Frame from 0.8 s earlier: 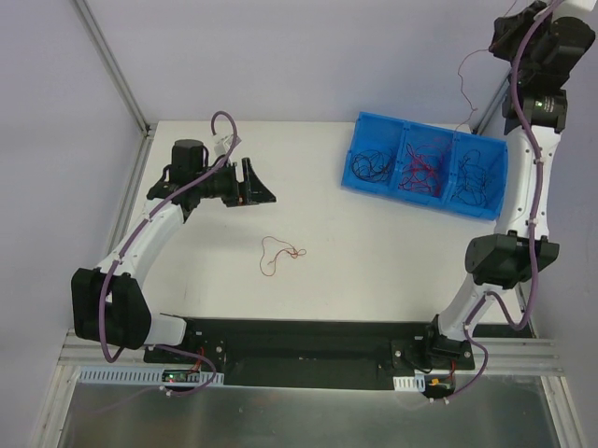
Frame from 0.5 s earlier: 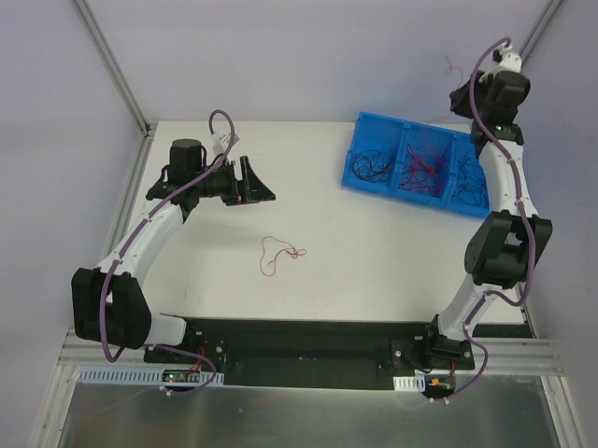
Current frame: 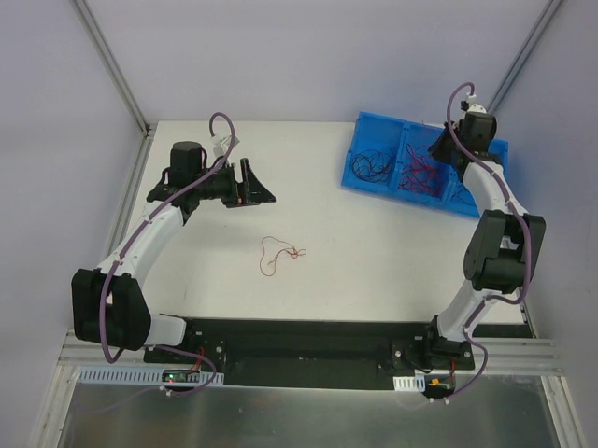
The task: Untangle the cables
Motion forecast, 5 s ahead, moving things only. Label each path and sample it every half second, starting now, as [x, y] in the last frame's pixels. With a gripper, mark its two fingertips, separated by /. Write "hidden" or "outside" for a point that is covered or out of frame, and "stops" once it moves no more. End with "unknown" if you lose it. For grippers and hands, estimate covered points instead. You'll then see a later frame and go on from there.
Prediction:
thin red cable: [281, 254] [281, 254] [281, 254] [281, 254] [281, 254] [281, 254] [281, 254] [279, 252] [281, 249] [286, 237] [301, 230]
robot's left gripper: [261, 200]/[275, 197] [259, 199]/[273, 196] [259, 200]/[273, 197] [259, 202]/[273, 198] [265, 217]/[277, 209] [286, 243]/[297, 239] [286, 248]/[293, 246] [288, 255]/[293, 254] [286, 258]/[287, 258] [255, 241]/[256, 240] [223, 229]/[224, 229]
robot's right gripper: [432, 149]/[432, 149] [427, 151]/[427, 151] [423, 144]/[441, 151] [414, 197]/[432, 206] [312, 230]/[330, 228] [301, 248]/[310, 247] [299, 249]/[304, 249] [300, 249]/[300, 249] [301, 247]/[301, 247] [341, 238]/[341, 238] [376, 226]/[376, 226]

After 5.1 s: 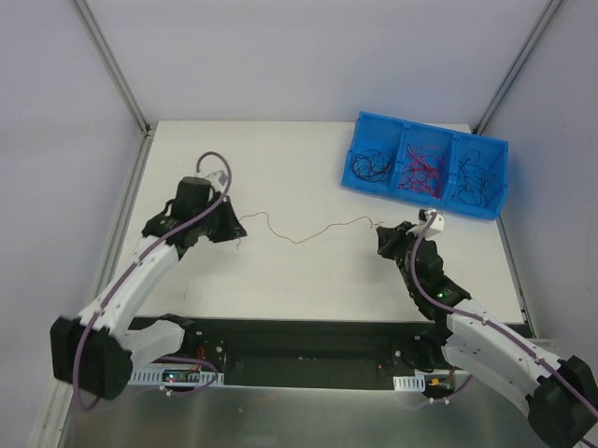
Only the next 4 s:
thin red cable: [306, 229] [375, 227] [414, 179] [438, 155] [433, 161] [423, 168] stops
robot's left gripper: [246, 233]/[247, 233] [287, 226]/[307, 226] [280, 210]/[299, 214] [272, 209]/[291, 211] [269, 207]/[287, 209] [270, 208]/[288, 209] [269, 208]/[287, 209] [271, 209]/[288, 210] [270, 208]/[288, 213]
robot's right gripper: [379, 228]/[379, 228] [400, 201]/[400, 201] [458, 139]/[458, 139] [492, 99]/[492, 99] [476, 107]/[476, 107] [430, 159]/[430, 159] [424, 162]/[428, 164] [431, 158]/[452, 167] [382, 228]/[408, 230]

